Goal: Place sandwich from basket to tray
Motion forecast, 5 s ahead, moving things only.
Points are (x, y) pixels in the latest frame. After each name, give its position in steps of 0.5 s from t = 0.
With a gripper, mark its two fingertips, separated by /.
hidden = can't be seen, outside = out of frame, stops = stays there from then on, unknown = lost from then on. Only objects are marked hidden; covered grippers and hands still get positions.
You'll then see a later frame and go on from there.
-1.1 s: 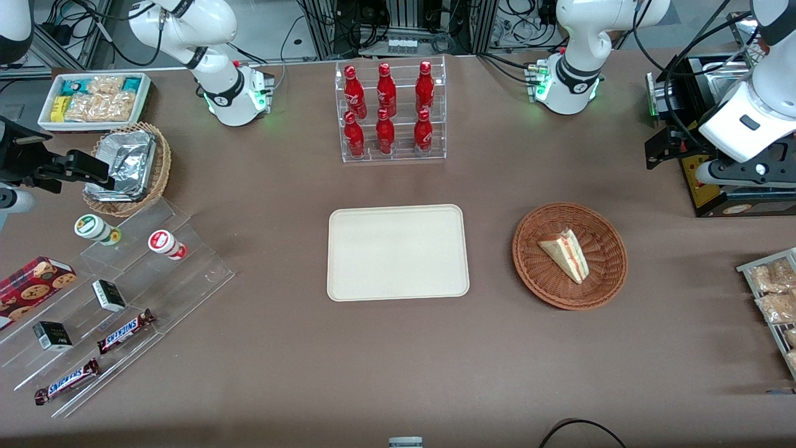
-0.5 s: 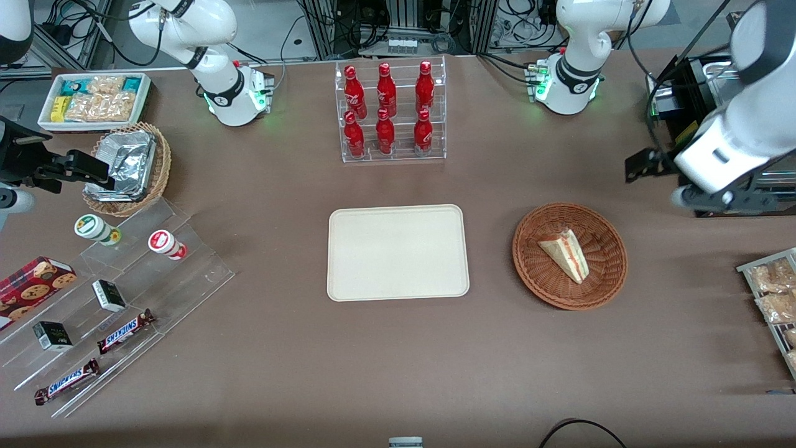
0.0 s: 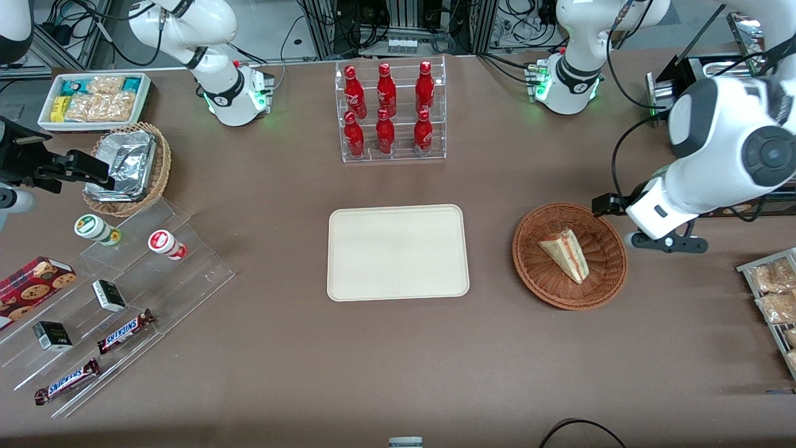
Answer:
triangular sandwich: (566, 254) (566, 254) (566, 256) (567, 258) (567, 258) (567, 258) (567, 259) (543, 255) (515, 253) hidden hidden
gripper: (598, 213)/(640, 216) (573, 229)/(610, 229) (553, 240)/(584, 227) (561, 250)/(584, 228) (557, 252)/(578, 229) (559, 258)/(576, 237) (564, 256)/(571, 247) (545, 250)/(550, 245) (484, 246)/(490, 243) (426, 241)/(433, 239) (391, 235)/(398, 234)

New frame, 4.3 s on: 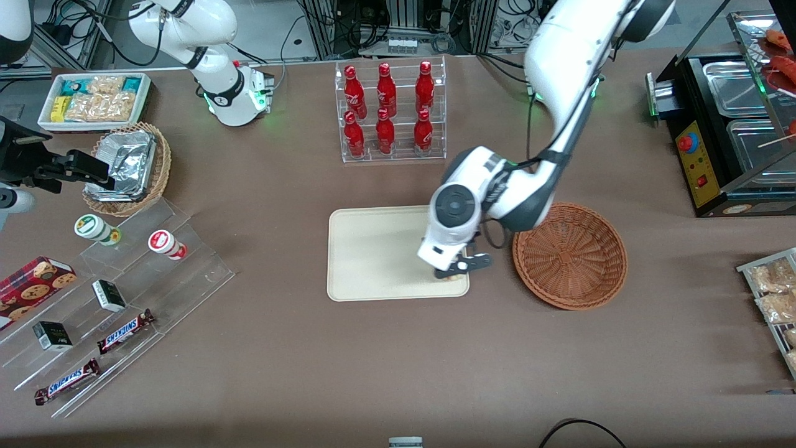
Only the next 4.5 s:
gripper: (447, 244)/(454, 243) (399, 235)/(405, 234) (392, 238)/(398, 237) (395, 241)/(401, 240) (383, 245)/(408, 239) (377, 234)/(413, 225) (393, 233)/(432, 225) (464, 241)/(505, 238) (555, 237)/(599, 240) (656, 212)/(704, 217)

